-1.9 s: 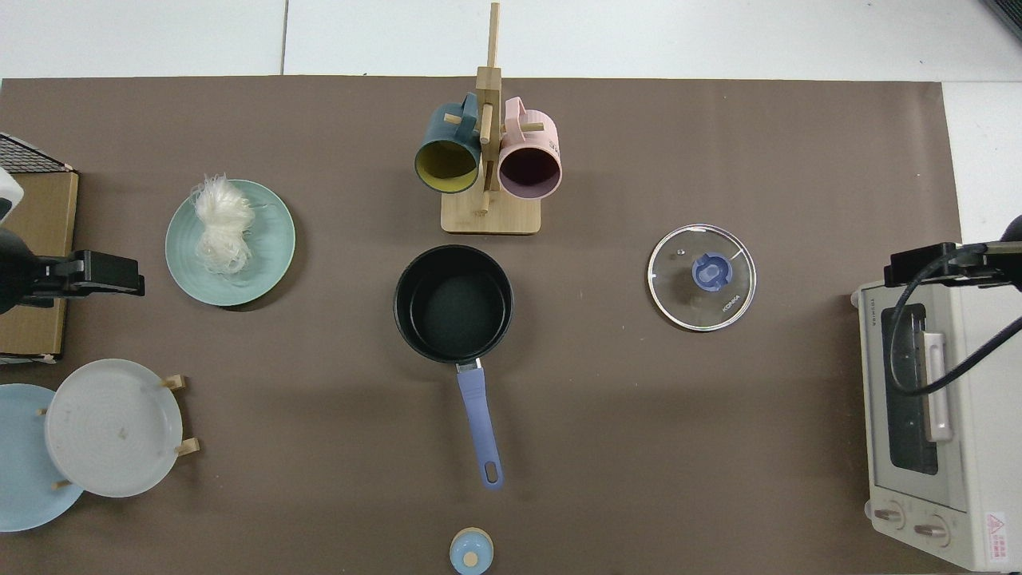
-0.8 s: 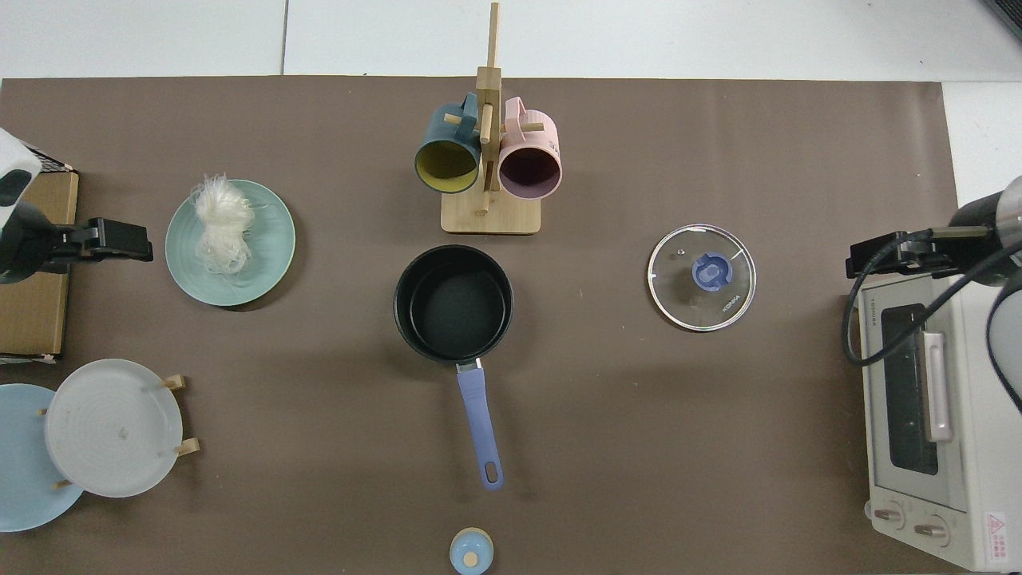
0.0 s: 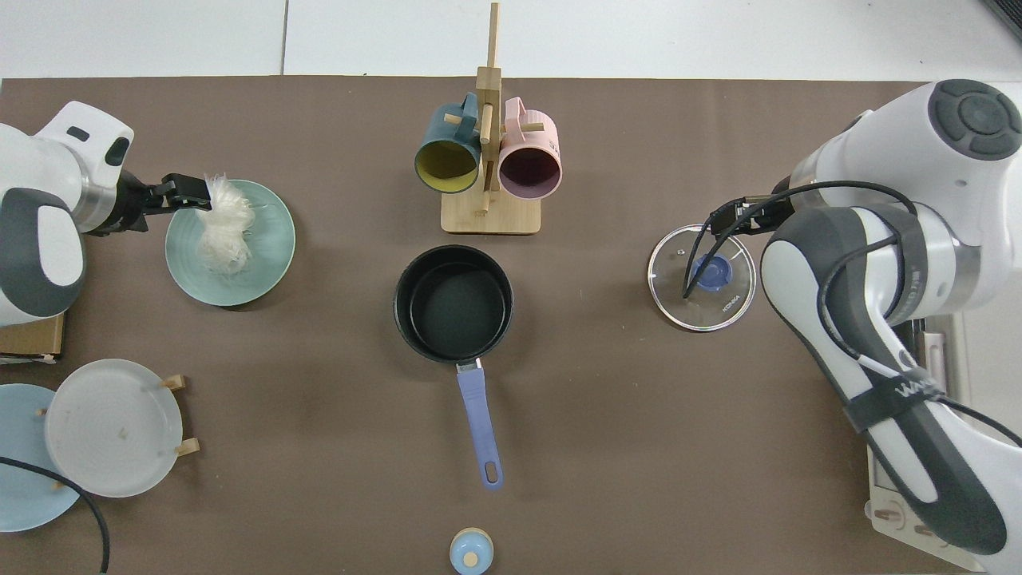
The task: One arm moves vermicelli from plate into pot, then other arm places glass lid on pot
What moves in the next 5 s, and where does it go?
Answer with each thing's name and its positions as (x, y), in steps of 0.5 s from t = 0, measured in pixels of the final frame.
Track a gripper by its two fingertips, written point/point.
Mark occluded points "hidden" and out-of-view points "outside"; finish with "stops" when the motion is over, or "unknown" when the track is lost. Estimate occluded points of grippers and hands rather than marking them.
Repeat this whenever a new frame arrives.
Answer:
white vermicelli bundle: (224, 225) (224, 225) (225, 225) (224, 224) (312, 252) (420, 295) (459, 317) (460, 319) (458, 314) stops
glass lid with blue knob: (701, 278) (701, 278) (701, 278) (701, 278) (703, 277) (705, 267) (713, 257) (733, 258) (728, 264) (675, 276) (590, 312)
robot's left gripper: (205, 204)/(145, 224) (254, 214)/(200, 232) (250, 223)/(218, 233) (220, 199)/(193, 210) (328, 251)/(299, 263) (443, 275)/(416, 287) (474, 305)/(448, 315) (472, 307)/(448, 315) (476, 300)/(435, 314) (408, 261)/(346, 283) (243, 272)/(166, 287)
robot's right gripper: (787, 233)/(723, 234) (753, 241)/(694, 243) (731, 261)/(676, 269) (729, 269)/(674, 278) (732, 270)/(679, 278) (720, 266)/(694, 269) (732, 248)/(703, 252) (751, 254)/(720, 257) (750, 258)/(720, 262) (701, 268)/(670, 272) (603, 308)/(571, 309)

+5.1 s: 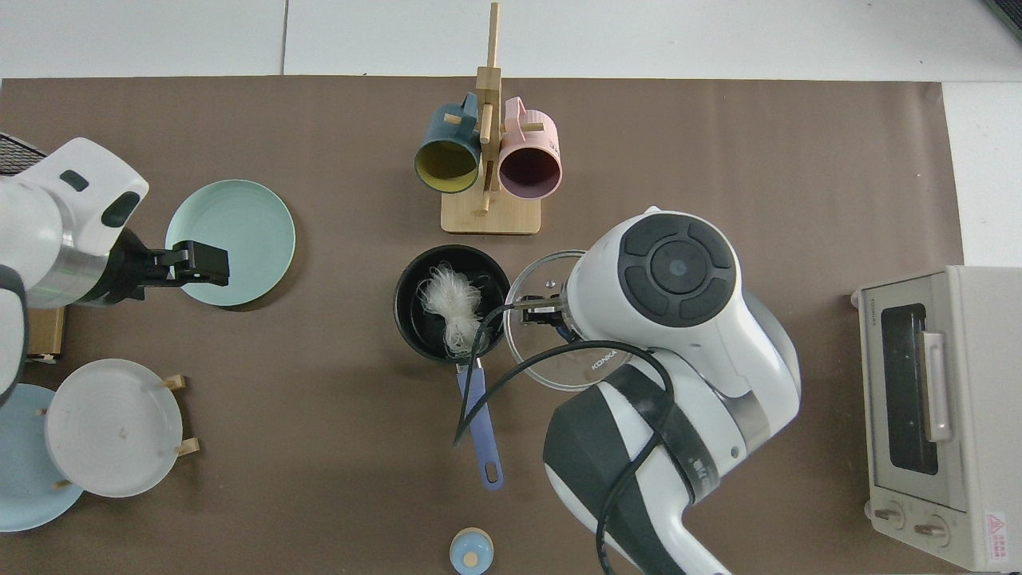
glass lid with blue knob: (573, 319) (495, 339) (458, 321) (452, 308) stops
robot's left gripper: (221, 278)/(142, 292) (174, 292)/(94, 299) (178, 286)/(96, 291) (172, 279)/(88, 284) stops
robot's right gripper: (591, 316)/(559, 316) (518, 332)/(486, 330) (481, 317)/(451, 314) (471, 304)/(443, 300) (468, 306)/(439, 302) (471, 299)/(443, 295) (467, 300)/(439, 296) (471, 301)/(443, 297) (485, 303)/(425, 295) (494, 284)/(426, 272) (584, 253)/(514, 244)

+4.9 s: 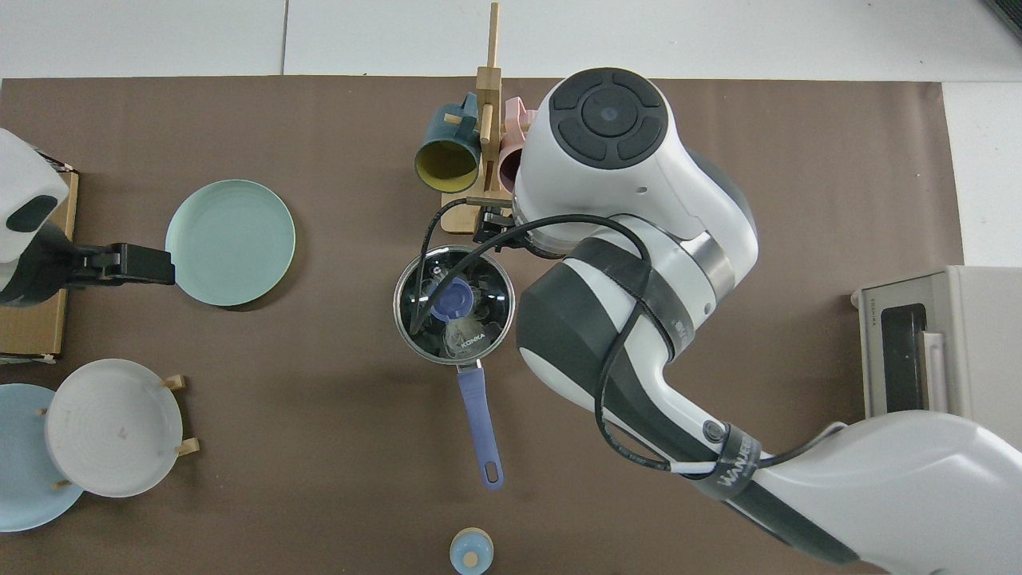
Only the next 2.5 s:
robot's right gripper: (573, 255)/(502, 245) (665, 223)/(594, 221) (821, 188)/(746, 185) (915, 178)/(835, 179) (984, 231)/(899, 235) (1010, 288)/(923, 291)

